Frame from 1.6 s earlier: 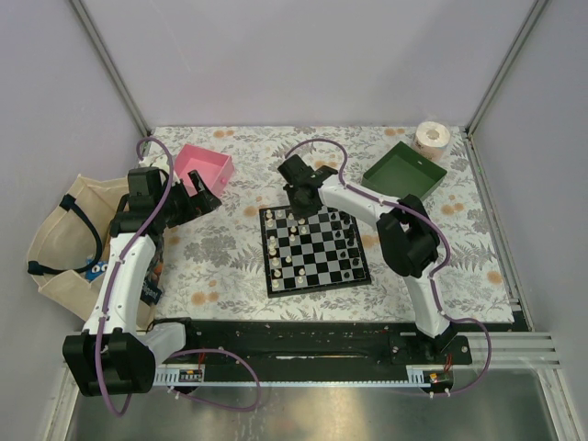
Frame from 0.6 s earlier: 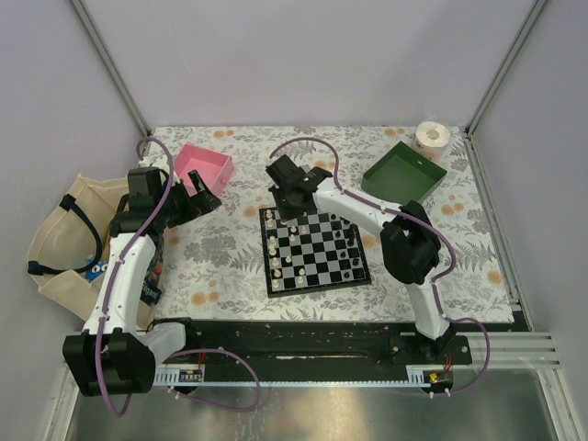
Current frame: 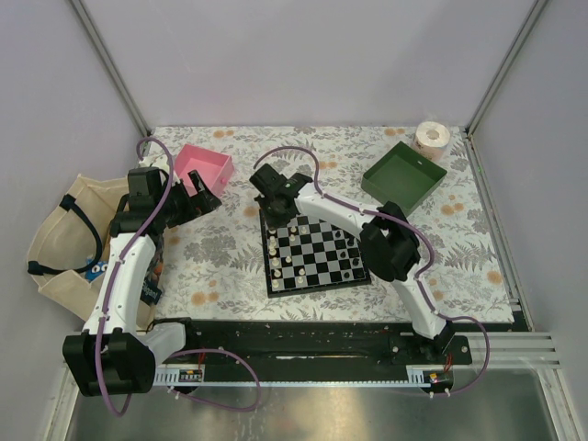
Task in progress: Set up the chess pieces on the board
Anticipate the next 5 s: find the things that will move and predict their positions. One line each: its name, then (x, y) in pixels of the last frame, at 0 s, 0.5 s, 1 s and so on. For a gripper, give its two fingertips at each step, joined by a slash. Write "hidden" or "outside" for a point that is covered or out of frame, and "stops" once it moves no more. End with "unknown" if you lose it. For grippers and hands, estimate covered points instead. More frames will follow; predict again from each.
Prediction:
robot's right gripper: (274, 228)/(274, 228) (272, 228)/(272, 228) (273, 231)/(273, 231) (270, 232)/(276, 229) (277, 215)/(287, 211) (287, 215)/(297, 212) (285, 212)/(293, 210) (286, 213)/(293, 211) (288, 216)/(293, 214) (291, 217)/(292, 216) (284, 222)/(285, 222)

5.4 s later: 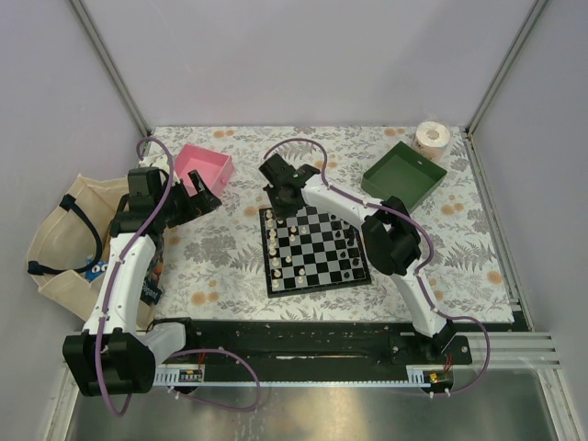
robot's right gripper: (281, 218)/(282, 218) (280, 220)/(282, 219) (279, 220)/(286, 218) (287, 223)/(294, 221) (288, 225)/(295, 223) (293, 227)/(294, 226) (289, 226)/(290, 225) (284, 226)/(285, 226) (283, 228)/(284, 228) (280, 229)/(287, 227) (291, 222)/(300, 220)

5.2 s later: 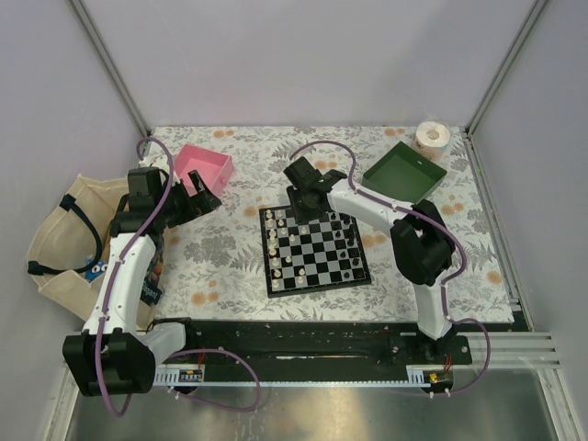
white chess pawn: (304, 229) (304, 229) (304, 229) (296, 232) (287, 240) stops
robot's right gripper: (298, 221)/(306, 219) (299, 227)/(308, 225) (303, 227)/(304, 227) (295, 225)/(295, 225) (284, 238)/(285, 238) (282, 236)/(283, 236) (283, 237)/(284, 236) (282, 239)/(286, 238) (281, 236)/(287, 233) (289, 230)/(295, 228) (289, 236)/(295, 234)

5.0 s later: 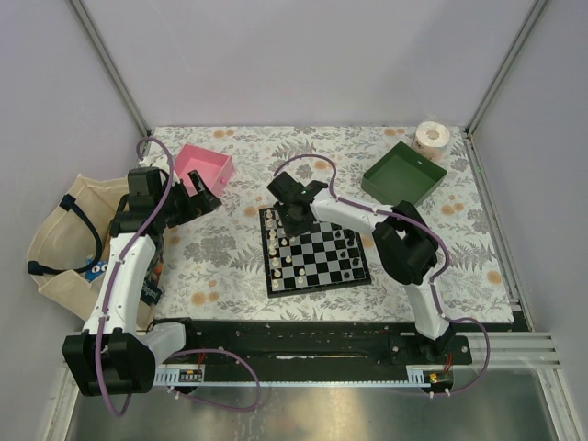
white chess pawn: (292, 239) (295, 240) (289, 243) (287, 247) (285, 251) (285, 251) (285, 252) (285, 252) (285, 252) hidden hidden
robot's right gripper: (290, 236)/(295, 234) (295, 238)/(297, 237) (286, 242)/(288, 241) (287, 248)/(289, 248) (284, 248)/(286, 247) (282, 248)/(288, 246) (284, 248)/(291, 246) (284, 253)/(291, 251) (284, 256)/(290, 254) stops

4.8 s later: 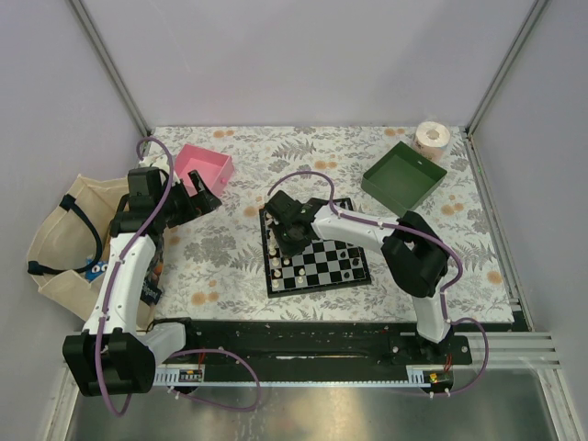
white chess pawn: (301, 272) (301, 272) (301, 272) (301, 272) (301, 272) (301, 272) (300, 272) (292, 269) stops
robot's right gripper: (285, 257)/(287, 257) (284, 258)/(289, 256) (290, 256)/(299, 253) (298, 263)/(307, 260) (299, 268)/(307, 265) (299, 269)/(304, 267) (299, 268)/(300, 268) (289, 267)/(291, 266) (288, 270)/(290, 270) (288, 269)/(290, 268) (285, 270)/(294, 267)

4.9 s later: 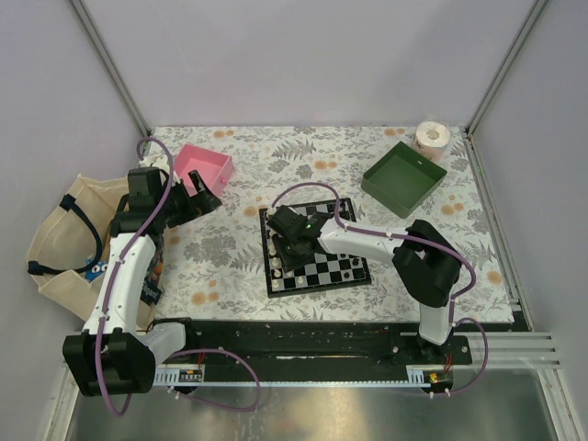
robot's right gripper: (285, 270)/(293, 267) (290, 270)/(300, 267) (295, 276)/(303, 273) (295, 277)/(301, 275) (298, 278)/(300, 278) (294, 280)/(296, 280) (292, 281)/(294, 280) (291, 281)/(293, 280) (289, 280)/(291, 280) (287, 282)/(294, 279) (286, 274)/(306, 265)

